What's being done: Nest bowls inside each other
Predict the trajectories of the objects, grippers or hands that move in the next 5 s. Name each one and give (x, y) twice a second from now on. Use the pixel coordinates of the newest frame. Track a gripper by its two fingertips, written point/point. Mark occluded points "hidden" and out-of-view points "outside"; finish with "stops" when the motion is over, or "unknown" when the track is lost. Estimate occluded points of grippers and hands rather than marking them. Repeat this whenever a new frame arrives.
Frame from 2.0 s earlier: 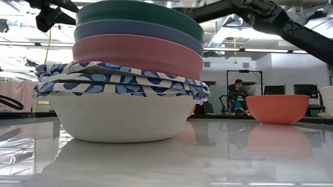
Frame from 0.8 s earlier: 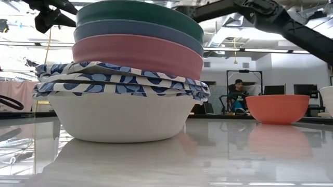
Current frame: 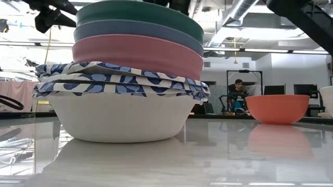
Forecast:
orange bowl: hidden hidden (145, 15) (147, 12) (150, 10) (152, 8) (150, 10) (146, 11) (140, 9) stops
robot's right gripper: (165, 64)/(165, 64) (160, 50)/(160, 50) (163, 30)/(163, 30) (168, 9)/(168, 9) outside (194, 4)/(194, 4) (192, 9)/(191, 9) outside/(195, 2) outside/(181, 9) outside/(174, 14) outside

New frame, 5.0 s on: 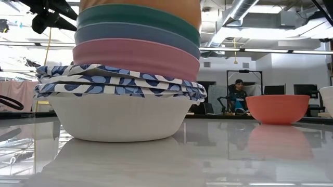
coral red bowl: (278, 109) (278, 109) (278, 109) (278, 109) (278, 109) (278, 109) (278, 109) (278, 109) (278, 109) (278, 109) (267, 107)
robot's left gripper: (78, 29)/(81, 22) (78, 29)/(81, 22) (78, 29)/(81, 22) (78, 29)/(81, 22) (78, 29)/(81, 20) (101, 18)/(101, 7) (132, 2)/outside (140, 3)/(139, 1) (139, 5)/(139, 3) stops
robot's right gripper: outside outside outside (199, 13)/(197, 14) outside (221, 16)/(221, 16) (276, 57)/(279, 56) (289, 82)/(306, 78) (288, 95)/(304, 92) (288, 102)/(302, 98) (294, 111)/(299, 110)

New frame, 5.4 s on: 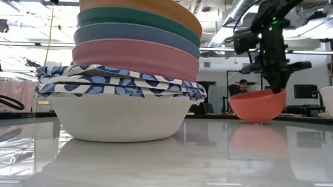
coral red bowl: (258, 106) (253, 100) (252, 99) (251, 99) (250, 99) (250, 99) (245, 94) (224, 65) (203, 20) (188, 0) (176, 1)
robot's left gripper: outside outside (121, 6)/(121, 6) (123, 6)/(123, 6) (130, 9)/(130, 9) (126, 11)/(126, 11) (120, 17)/(120, 17) (118, 25)/(118, 25) (121, 16)/(121, 16) outside (97, 2)/(97, 2)
robot's right gripper: (279, 99)/(280, 99) (272, 94)/(272, 94) (270, 93)/(270, 93) (268, 93)/(268, 93) (267, 93)/(267, 93) (267, 93)/(267, 93) (264, 92)/(265, 93) (241, 70)/(241, 70) (215, 28)/(215, 28) (187, 10)/(187, 11) (173, 7)/(174, 7)

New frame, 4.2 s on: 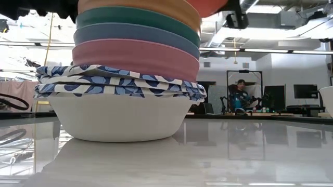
coral red bowl: (195, 0) (183, 0) (171, 1) (159, 1) (158, 2) (154, 5) (151, 6) (149, 6) (148, 6) stops
robot's left gripper: (121, 4)/(121, 4) outside (92, 13)/(92, 13) (85, 30)/(85, 30) stops
robot's right gripper: (203, 12)/(204, 13) (177, 2)/(177, 3) (166, 10)/(166, 10) (167, 24)/(167, 25) (165, 24)/(165, 25) (163, 38)/(163, 39) (160, 39)/(160, 40) (160, 35)/(161, 40) (157, 27)/(160, 43) (156, 31)/(160, 47) (157, 4)/(158, 13)

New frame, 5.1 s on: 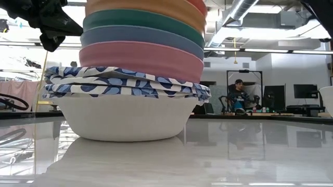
small white bowl: (332, 103) (332, 103) (332, 103) (332, 103) (332, 103) (332, 103) (332, 103) (332, 103) (311, 96) (268, 81) (224, 66)
robot's left gripper: (85, 32)/(85, 32) (85, 33)/(85, 33) (84, 33)/(84, 33) (85, 33)/(85, 33) (86, 34)/(86, 34) (85, 35)/(85, 35) (85, 36)/(85, 36) (85, 38)/(85, 38) stops
robot's right gripper: (162, 14)/(162, 16) (183, 41)/(183, 41) (202, 31)/(202, 31) (261, 53)/(262, 55) (305, 83)/(308, 85) (316, 82)/(308, 86) outside/(315, 87) outside outside (299, 78)/(299, 78) (242, 79)/(242, 79)

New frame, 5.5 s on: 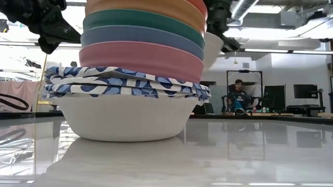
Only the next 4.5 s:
orange bowl: (145, 19) (141, 13) (141, 11) (141, 11) (141, 12) (143, 12) stops
coral red bowl: (147, 8) (144, 3) (144, 2) (144, 2) (144, 2) (146, 2) stops
large white bowl: (126, 116) (120, 116) (119, 116) (119, 116) (119, 116) (120, 116) stops
blue leaf-patterned bowls: (127, 86) (120, 82) (119, 82) (119, 82) (119, 82) (120, 82) stops
pink bowl: (141, 64) (136, 60) (136, 59) (136, 59) (136, 59) (138, 59) stops
blue bowl: (142, 49) (138, 44) (137, 43) (137, 43) (138, 43) (139, 43) stops
green bowl: (144, 34) (139, 27) (139, 26) (139, 26) (139, 26) (141, 27) stops
robot's left gripper: (84, 39)/(84, 39) (84, 39)/(84, 39) (84, 39)/(84, 39) (84, 39)/(84, 39) (84, 39)/(84, 39) (84, 40)/(84, 40) (86, 39)/(86, 39) outside outside outside
robot's right gripper: (206, 64)/(206, 64) (169, 46)/(169, 46) (161, 1)/(161, 1) (160, 1)/(160, 1) (154, 27)/(154, 27) (155, 24)/(155, 31) (156, 4)/(156, 19) outside outside outside

